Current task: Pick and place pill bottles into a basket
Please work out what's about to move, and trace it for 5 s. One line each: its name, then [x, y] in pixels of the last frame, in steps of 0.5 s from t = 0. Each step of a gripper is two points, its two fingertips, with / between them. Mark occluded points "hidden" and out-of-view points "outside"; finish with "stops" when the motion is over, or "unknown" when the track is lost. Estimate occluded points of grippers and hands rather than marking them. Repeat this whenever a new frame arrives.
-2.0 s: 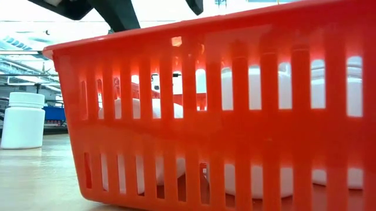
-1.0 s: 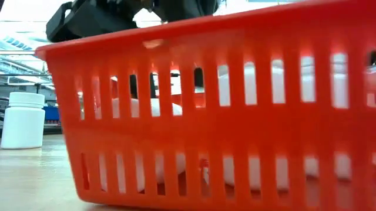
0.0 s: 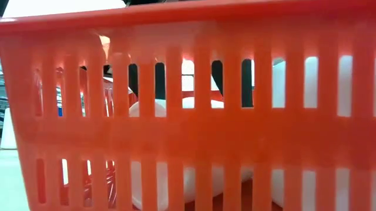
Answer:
red plastic basket: [203, 111] [209, 111] [214, 110] [188, 111] [187, 111] [183, 112] [177, 114] stops
white pill bottle: [191, 149] [217, 150] [242, 151] [141, 144] [141, 140] [137, 97] [132, 28] hidden hidden hidden hidden
white pill bottle: [326, 108] [339, 107] [352, 105] [291, 107] [297, 106] [278, 106] [241, 107] [234, 107] stops
left gripper: [159, 129]/[241, 114] [181, 127]/[261, 111] [203, 126]/[282, 108] [170, 149]/[203, 132] [185, 166]/[198, 144] [181, 126]/[177, 108] [163, 48]/[145, 40] outside outside outside outside

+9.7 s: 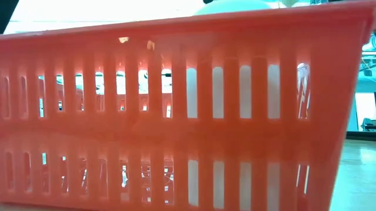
red plastic basket: [176, 114] [176, 114] [176, 114] [176, 114] [176, 114] [176, 114] [176, 114] [176, 114] [176, 114] [183, 115] [199, 118]
white pill bottle: hidden hidden hidden hidden hidden hidden hidden hidden [157, 18] [163, 67] [180, 103]
white pill bottle: [234, 107] [234, 107] [234, 107] [234, 107] [234, 107] [234, 107] [234, 107] [234, 107] [234, 107] [250, 107] [291, 107]
right gripper: outside outside outside outside outside outside outside outside [185, 21]/[173, 9] [172, 45]/[163, 43] [198, 64]/[174, 63]

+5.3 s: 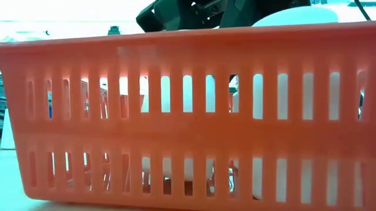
white pill bottle: [183, 110] [188, 117] stops
white pill bottle: [24, 121] [24, 121] [24, 121] [24, 121] [24, 121] [24, 121] [24, 121] [24, 121] [24, 121] [41, 108] [69, 86]
left gripper: outside outside outside outside [162, 26]/[176, 17] [116, 44]/[118, 40] [94, 49]/[82, 53] [67, 68]/[65, 73] [34, 101]/[52, 100] [39, 100]/[57, 99] [71, 76]/[75, 78]
right gripper: [200, 67]/[173, 67] [222, 60]/[164, 60] outside outside outside outside outside outside outside outside outside

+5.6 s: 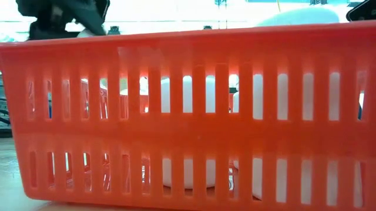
red plastic basket: [204, 118] [204, 118] [204, 118] [197, 118] [197, 118] [189, 116] [189, 115] [189, 115] [185, 115] stops
white pill bottle: [189, 118] [189, 118] [189, 118] [178, 118] [183, 118] [187, 117] [189, 117] [189, 117] [182, 117] stops
white pill bottle: [103, 60] [140, 7] [116, 3] [100, 26] [83, 56] [94, 80] [95, 97] [94, 111] [91, 111] stops
white pill bottle: [301, 110] [301, 110] [301, 110] [272, 110] [272, 110] [264, 108] [264, 107] [266, 107] [259, 108] stops
left gripper: [109, 47]/[95, 53] [138, 0]/[120, 0] outside outside [89, 18]/[91, 26] [102, 52]/[103, 58] [88, 64]/[108, 66] [68, 70]/[112, 67] [91, 34]/[111, 20] [112, 31]/[125, 23] [118, 40]/[130, 41]

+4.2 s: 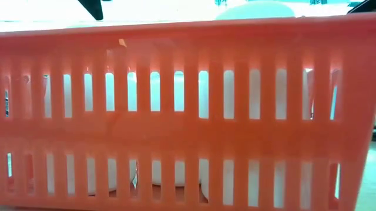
left gripper: [100, 20]/[110, 1] [120, 38]/[134, 38] [116, 41]/[128, 43] [112, 44]/[122, 49] [111, 48]/[119, 54] [123, 53]/[129, 62] [126, 62]/[135, 76] [126, 62]/[135, 76] [126, 62]/[135, 75] [113, 47]/[120, 56] [113, 43]/[115, 48]

